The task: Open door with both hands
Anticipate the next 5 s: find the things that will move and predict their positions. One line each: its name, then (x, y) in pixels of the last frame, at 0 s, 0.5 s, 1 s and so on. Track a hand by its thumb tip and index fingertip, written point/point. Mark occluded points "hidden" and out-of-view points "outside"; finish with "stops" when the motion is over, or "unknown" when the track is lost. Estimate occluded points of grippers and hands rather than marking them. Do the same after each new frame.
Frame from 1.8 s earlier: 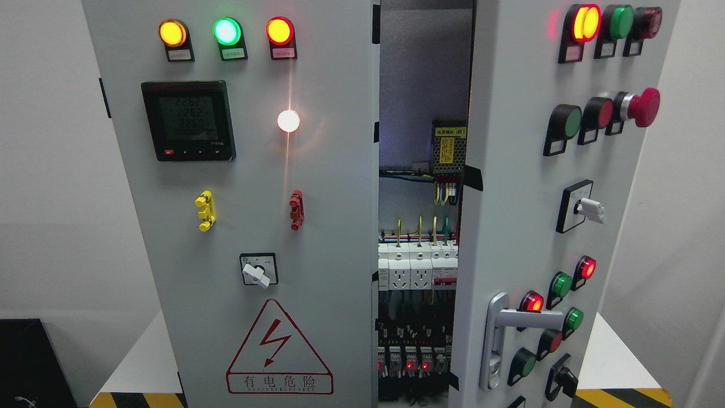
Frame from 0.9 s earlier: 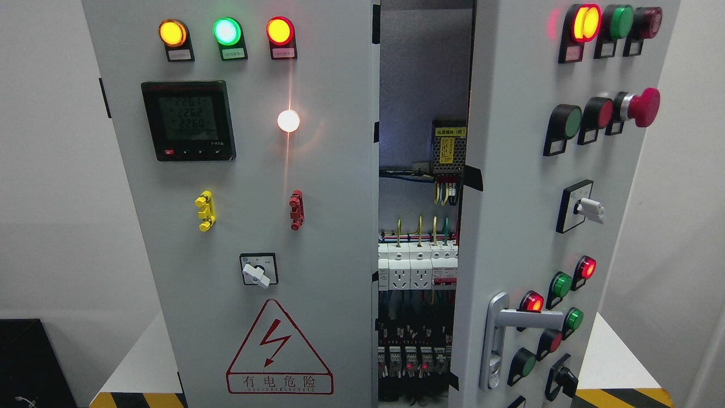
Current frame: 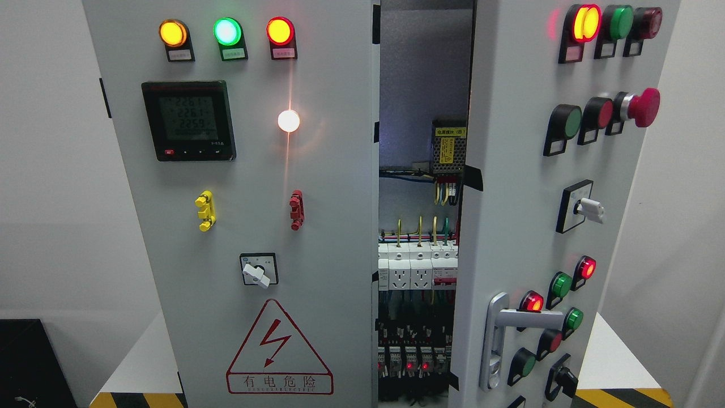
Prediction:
left robot hand: outside outside outside outside outside outside (256, 403)/(318, 375) (257, 306)/(336, 290) (268, 212)/(367, 213) (309, 165)/(406, 184) (359, 147)/(454, 177)

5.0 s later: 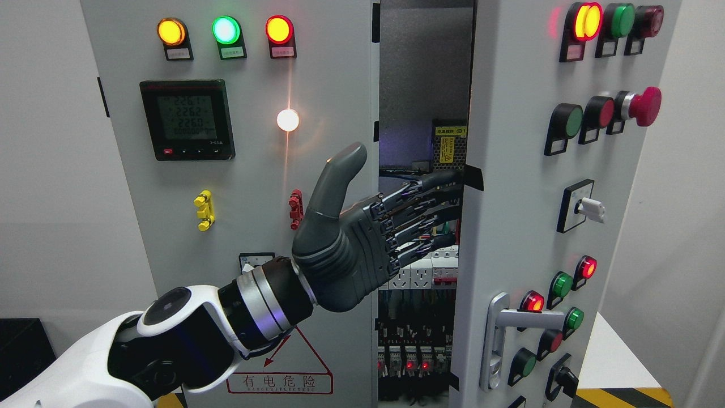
grey cabinet door with handle and push buttons: (551, 193) (551, 193) (559, 193) (581, 193) (616, 197) (650, 201) (671, 207) (671, 212) (670, 216) stops
left robot hand: (360, 146)/(455, 177) (403, 145)/(489, 179) (429, 140)/(509, 180) (461, 143)/(541, 185) (505, 159)/(596, 203) (553, 171)/(653, 218) (607, 171)/(703, 224) (669, 168)/(724, 226) (724, 174)/(724, 237) (724, 191)/(724, 257) (724, 208)/(724, 276)

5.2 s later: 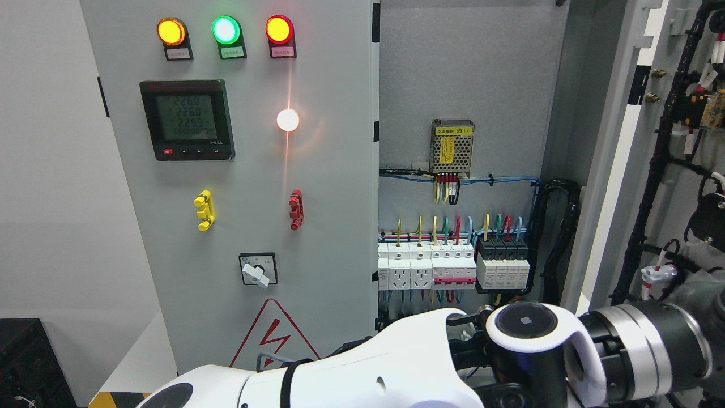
left robot hand: (724, 215)/(724, 283) (724, 223)/(724, 291) (724, 211)/(724, 278) (723, 205)/(724, 265) (566, 265)/(610, 313) (438, 314)/(515, 351) outside outside outside outside outside

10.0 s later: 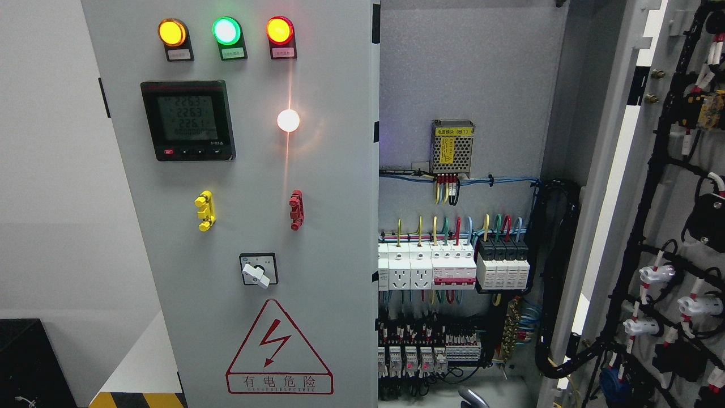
right robot hand: (498, 407)/(461, 390) (494, 393)/(459, 350) (484, 365)/(454, 314) (472, 331)/(445, 288) (461, 302)/(436, 267) (445, 278)/(424, 248) (436, 265)/(414, 239) (427, 255)/(402, 233) (417, 246)/(389, 228) (420, 239)/(389, 224) (421, 235)/(387, 223)

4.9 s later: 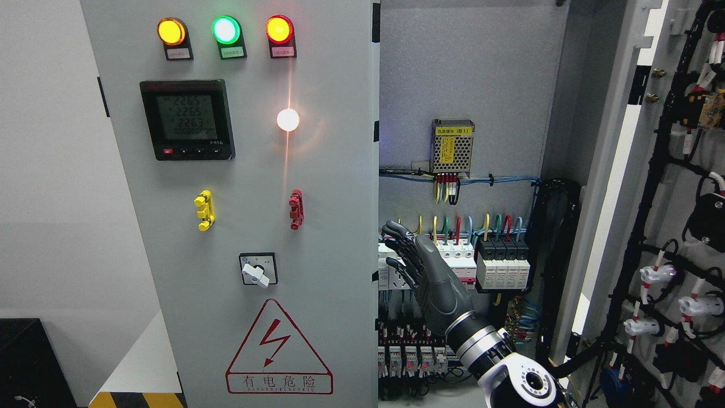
right robot hand: (421, 236)/(389, 223) (418, 232)/(382, 221) (414, 228)/(376, 219) (411, 225)/(371, 218) (407, 223)/(368, 218) (407, 224)/(367, 220) (406, 223)/(366, 219) (407, 220)/(365, 215) stops

